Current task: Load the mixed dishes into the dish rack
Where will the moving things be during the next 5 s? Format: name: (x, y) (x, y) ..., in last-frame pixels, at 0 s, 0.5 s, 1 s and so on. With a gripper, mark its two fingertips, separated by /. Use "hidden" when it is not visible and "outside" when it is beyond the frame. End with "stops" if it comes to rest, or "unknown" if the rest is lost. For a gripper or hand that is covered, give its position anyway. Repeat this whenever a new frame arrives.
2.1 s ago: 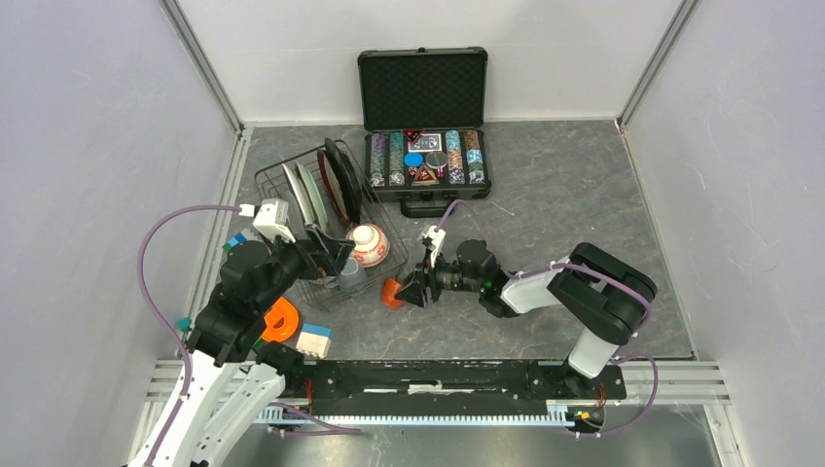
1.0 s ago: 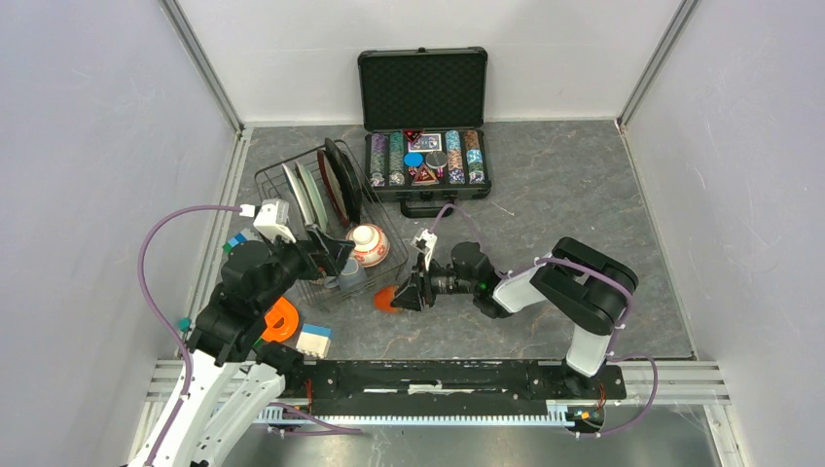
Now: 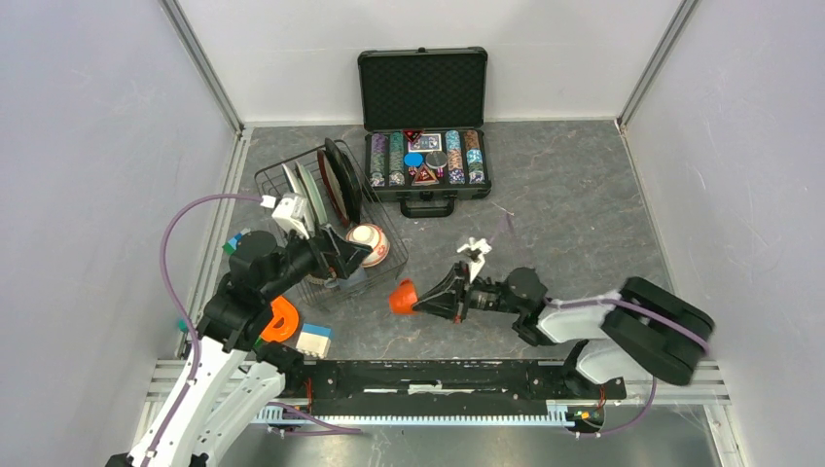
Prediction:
small orange mug: (404, 298) (412, 284) (421, 270) (428, 258) (428, 258) (428, 260) (425, 261) (421, 262) (400, 253) (385, 253) (381, 257)
robot's left gripper: (343, 243)/(370, 246) (387, 249)/(398, 257) (415, 264)/(421, 273) (426, 261)/(430, 267) (423, 255)/(427, 261) (423, 255)/(427, 260) (424, 256)/(427, 260) (418, 256)/(423, 260) (385, 247)/(400, 249) (367, 248)/(386, 252) (370, 244)/(389, 250)
robot's right gripper: (411, 305)/(411, 305) (433, 283)/(433, 283) (431, 279)/(431, 279) (432, 274)/(432, 274) (433, 275)/(433, 275) (432, 277)/(432, 277) (431, 277)/(431, 277) (424, 284)/(431, 261) (425, 280)/(436, 253) (428, 266)/(443, 238) (435, 245)/(456, 217)

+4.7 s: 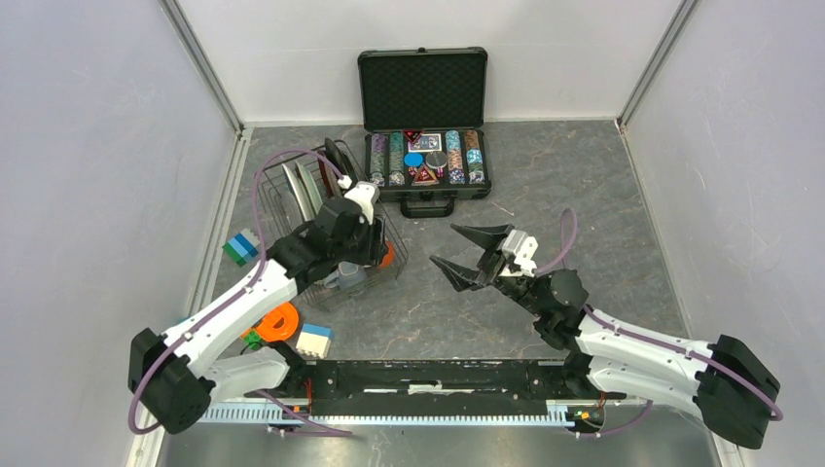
robot's right gripper: (431, 255)/(449, 225) (440, 244)/(463, 216) stops

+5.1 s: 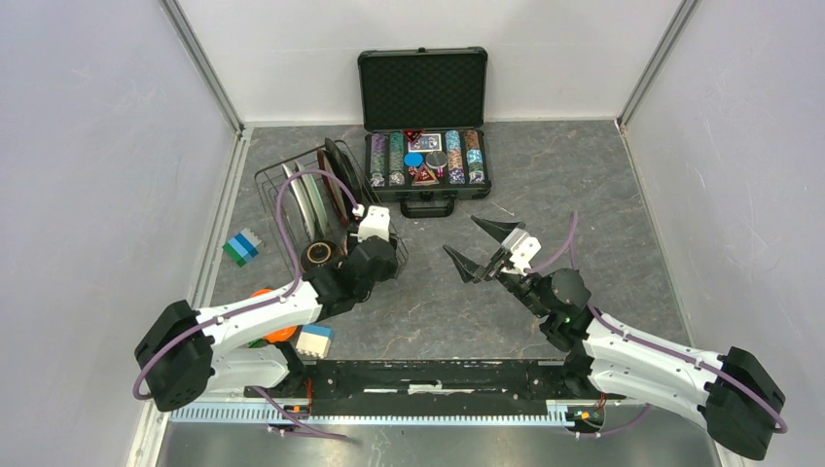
robot's left gripper: (369, 250)/(392, 254) (368, 248)/(395, 253) (366, 253)/(392, 257) (368, 255)/(395, 258) (364, 258)/(395, 263) (365, 255)/(393, 259) (356, 257)/(385, 262) (361, 259)/(391, 265) (353, 260)/(382, 273) (360, 265)/(377, 274) (361, 271)/(362, 272)

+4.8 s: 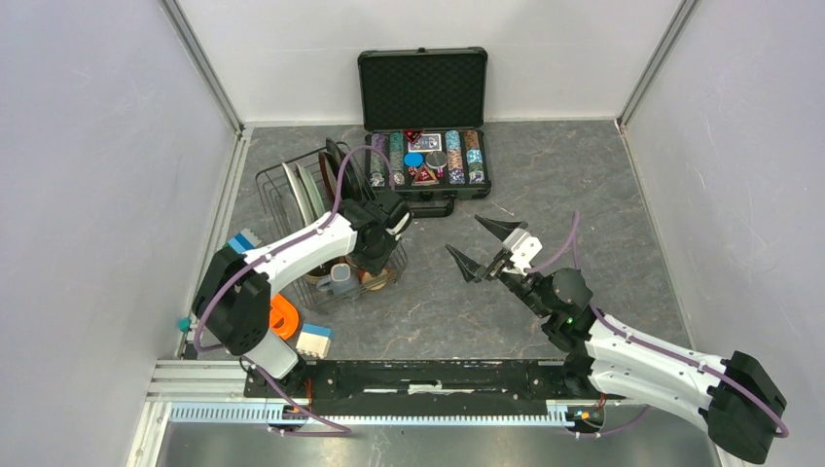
small orange mug: (374, 276) (373, 265) (372, 254) (375, 245) (385, 240) (390, 235) (385, 232) (381, 232) (374, 245) (370, 257) (369, 263)
robot's left gripper: (364, 269)/(374, 275) (359, 269)/(360, 270) (356, 249)/(356, 249) (363, 245)/(363, 245) (375, 237)/(375, 237) (374, 236)/(374, 236) (371, 232)/(371, 232) (352, 231)/(386, 252) (322, 238)/(362, 254) (317, 243)/(355, 251) (325, 244)/(361, 252)
robot's right gripper: (447, 242)/(473, 215) (447, 242)/(473, 215) (439, 245)/(463, 218) (419, 233)/(439, 210) (403, 237)/(412, 230) (400, 237)/(402, 236) (397, 236)/(398, 236) (397, 234)/(397, 234) (399, 239)/(399, 239) (381, 254)/(381, 254) (378, 261)/(378, 261)

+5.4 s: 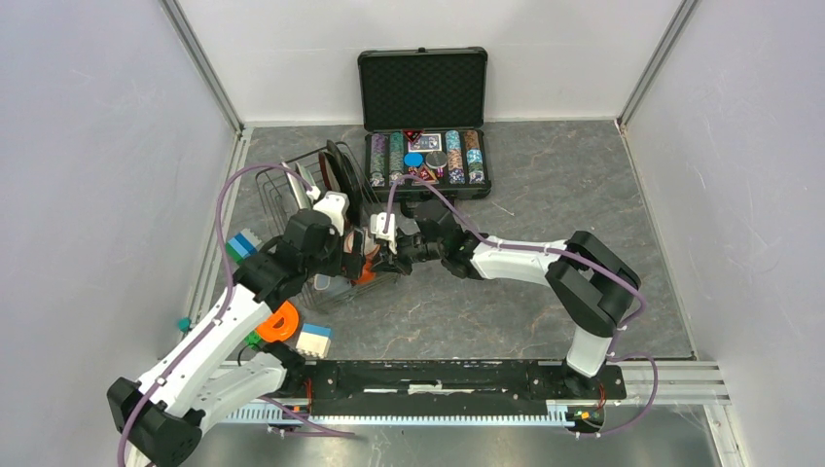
small orange mug: (367, 268) (369, 269) (374, 273) (373, 275) (373, 275) (373, 275) (373, 275) (375, 273) (376, 273) (378, 272) (384, 270)
robot's left gripper: (326, 251)/(362, 259) (330, 257)/(365, 265) (345, 267)/(371, 274) (346, 264)/(372, 271) (336, 244)/(364, 248) (308, 250)/(342, 250) (299, 250)/(335, 248) (297, 249)/(333, 247) (297, 237)/(334, 235) (298, 236)/(335, 234) (303, 233)/(339, 231)
robot's right gripper: (370, 267)/(370, 267) (371, 265)/(371, 265) (373, 264)/(374, 251) (381, 264)/(382, 250) (377, 262)/(382, 244) (368, 263)/(377, 240) (369, 275)/(378, 250) stops

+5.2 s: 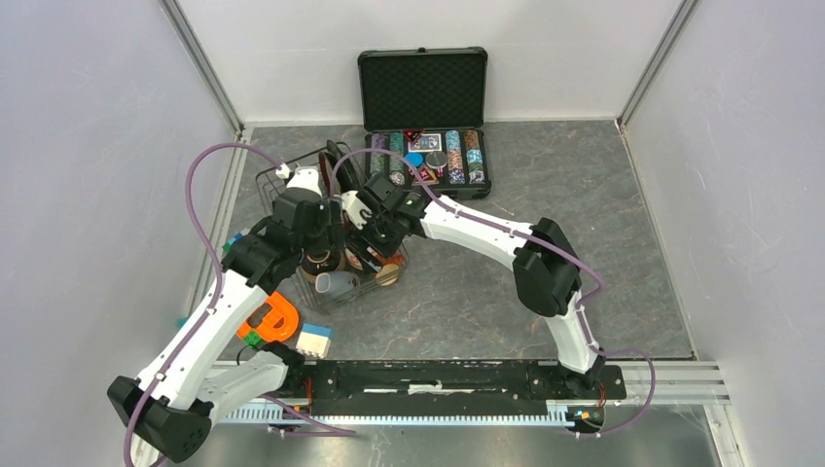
small orange mug: (387, 270) (387, 270) (387, 270) (387, 270) (387, 270) (387, 270) (387, 270) (387, 270) (388, 268) (386, 260) (383, 253)
robot's left gripper: (306, 232)/(340, 230) (318, 229)/(350, 230) (327, 246)/(358, 251) (327, 277)/(350, 282) (346, 267)/(369, 272) (348, 246)/(372, 251) (365, 245)/(385, 252) (372, 259)/(389, 267) (376, 261)/(382, 265) (372, 256)/(372, 256) (369, 244)/(369, 244)
robot's right gripper: (368, 270)/(383, 249) (385, 239)/(398, 225) (423, 222)/(437, 214) (419, 221)/(434, 213) (421, 223)/(436, 214) (422, 222)/(438, 213) (425, 225)/(440, 217) (428, 227)/(444, 219) (430, 228)/(445, 220) (430, 228)/(446, 220) (424, 231)/(442, 221)

